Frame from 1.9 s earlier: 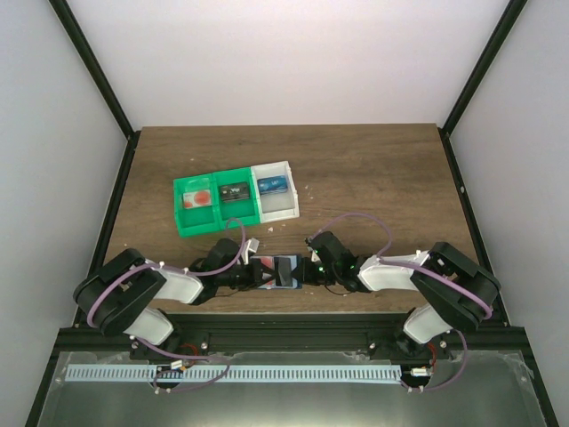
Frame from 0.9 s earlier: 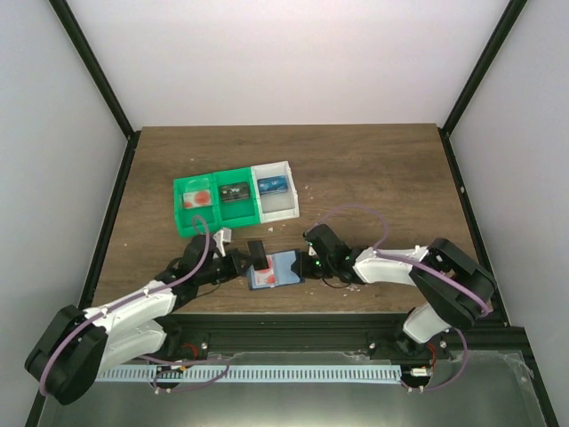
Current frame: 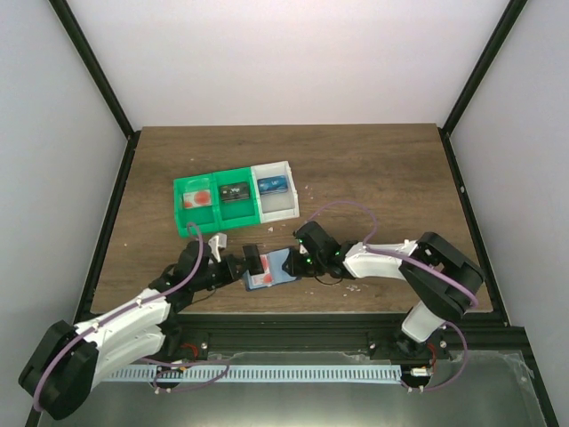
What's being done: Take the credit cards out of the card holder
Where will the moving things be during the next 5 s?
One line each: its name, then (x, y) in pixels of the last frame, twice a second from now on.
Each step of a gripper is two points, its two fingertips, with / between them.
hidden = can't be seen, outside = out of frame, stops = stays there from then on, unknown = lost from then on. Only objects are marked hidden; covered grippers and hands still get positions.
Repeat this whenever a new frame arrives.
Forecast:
black credit card: (253, 260) (259, 255) (266, 253) (273, 257) (276, 262) (276, 266) (271, 267) (267, 268) (265, 270) (264, 272) (263, 274)
robot's left gripper: (249, 264)/(249, 264) (255, 256)/(255, 256) (260, 258)/(260, 258) (265, 261)/(265, 261) (267, 270)/(267, 270) (270, 269)/(270, 269) (266, 234)/(270, 234) (256, 225)/(261, 235) (263, 256)/(263, 259) (261, 260)/(262, 265) (260, 253)/(262, 258)
robot's right gripper: (283, 268)/(290, 268) (281, 247)/(289, 244) (284, 276)/(287, 258) (284, 266)/(285, 246) (286, 257)/(287, 245) (285, 253)/(285, 252) (280, 256)/(280, 255) (276, 276)/(276, 276) (273, 285)/(273, 285) stops

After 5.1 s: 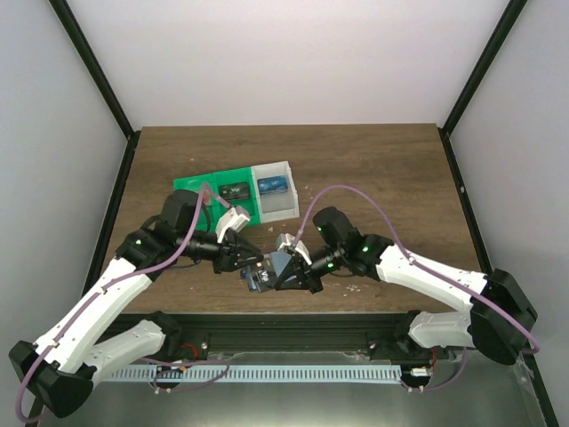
black credit card: (262, 275) (262, 275) (263, 274) (263, 273) (261, 261) (243, 211) (238, 201) (234, 193) stops
robot's left gripper: (261, 253)/(262, 258) (262, 258)/(262, 258) (262, 259)/(262, 259) (262, 260)/(262, 260) (258, 246)/(258, 246) (237, 199)/(237, 199) (214, 182)/(214, 182) (218, 183)/(218, 183) (221, 178)/(221, 178) stops
robot's right gripper: (275, 287)/(275, 287) (275, 287)/(275, 286) (275, 286)/(275, 286) (275, 285)/(275, 285) (277, 285)/(279, 265) (282, 275)/(294, 248) (289, 259)/(305, 238) stops

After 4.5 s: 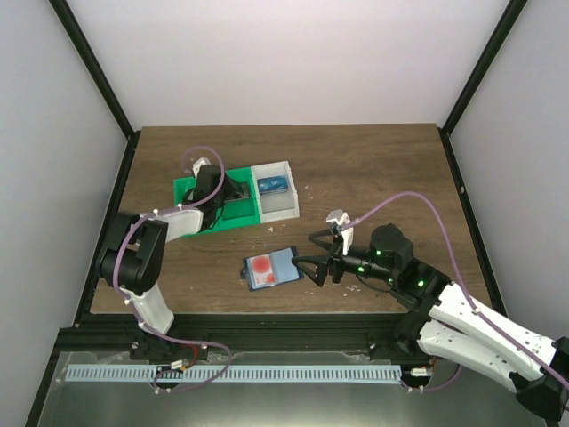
robot's left gripper: (224, 178)/(225, 177) (224, 178)/(225, 177) (223, 177)/(223, 177) (223, 176)/(223, 176) (222, 179)/(225, 176) (217, 179)/(227, 173) (223, 174)/(234, 168) (239, 236)/(248, 233) (247, 261)/(253, 258) (249, 268)/(253, 266) (248, 270)/(253, 268)
robot's right gripper: (292, 261)/(308, 237) (293, 260)/(309, 236) (293, 260)/(309, 236) (293, 260)/(309, 236) (293, 260)/(310, 236) (294, 259)/(311, 235) (293, 252)/(318, 241) (288, 260)/(302, 257) (282, 263)/(296, 261) (282, 265)/(293, 263) (273, 266)/(280, 264)

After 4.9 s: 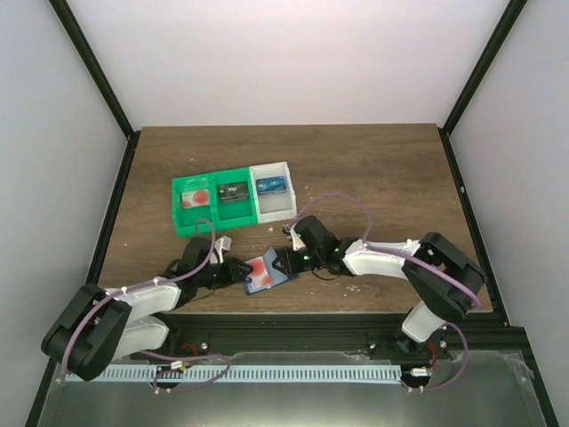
red and white credit card: (258, 273) (264, 273) (267, 273) (268, 273) (268, 273) (268, 273) (267, 273) (267, 273) (271, 273) stops
robot's left gripper: (249, 270)/(253, 268) (249, 269)/(253, 267) (256, 256)/(261, 254) (261, 269)/(266, 268) (257, 273)/(261, 272) stops
robot's right gripper: (273, 265)/(281, 263) (285, 265)/(285, 265) (293, 262)/(301, 262) (274, 268)/(281, 268) (272, 272)/(277, 271) (273, 274)/(277, 273) (274, 275)/(275, 275) (275, 274)/(275, 274) (279, 273)/(279, 273) stops

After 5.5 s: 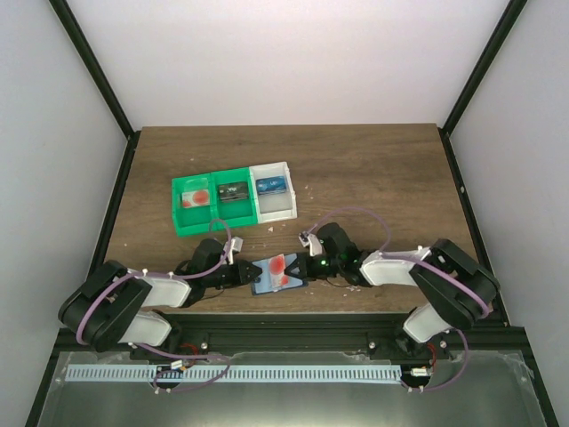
red and white credit card: (278, 270) (287, 255) (285, 236) (277, 235) (274, 238) (274, 250) (281, 261) (282, 266) (282, 268) (280, 264) (274, 243)
robot's left gripper: (259, 271)/(261, 271) (259, 272)/(263, 270) (264, 248)/(269, 244) (265, 247)/(268, 244) (265, 247)/(265, 247) (264, 258)/(264, 258) (269, 266)/(269, 266) (270, 271)/(270, 271) (270, 271)/(270, 271) (267, 256)/(269, 257) (257, 246)/(259, 244)
robot's right gripper: (286, 271)/(286, 271) (296, 257)/(296, 257) (292, 239)/(292, 239) (284, 238)/(284, 238) (283, 243)/(285, 244) (292, 224)/(297, 221) (288, 241)/(294, 236) (286, 250)/(289, 246) (288, 253)/(288, 252) (286, 253)/(286, 253) (285, 231)/(285, 231)

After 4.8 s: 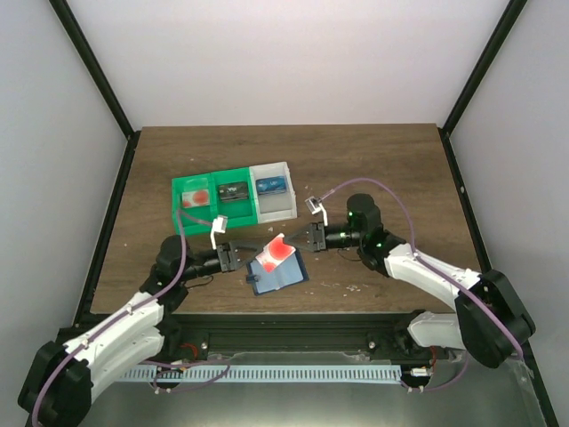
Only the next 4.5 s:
red and white credit card: (276, 253) (273, 231) (272, 226) (267, 223) (250, 212) (221, 197) (202, 192) (196, 198) (195, 196) (195, 192)
robot's left gripper: (260, 250)/(263, 248) (257, 244)/(258, 241) (259, 239)/(259, 237) (258, 235)/(258, 235) (242, 219)/(242, 219) (204, 193)/(204, 193) (186, 191)/(186, 191) (183, 201)/(183, 201) (186, 197)/(186, 197) (190, 193)/(190, 193)
robot's right gripper: (284, 240)/(285, 240) (285, 220)/(285, 220) (284, 216)/(284, 216) (284, 219)/(286, 222) (291, 226)/(302, 231) (304, 235)/(321, 234) (310, 241)/(328, 239) (310, 242)/(329, 241) (313, 242)/(331, 241) (318, 239)/(336, 237)

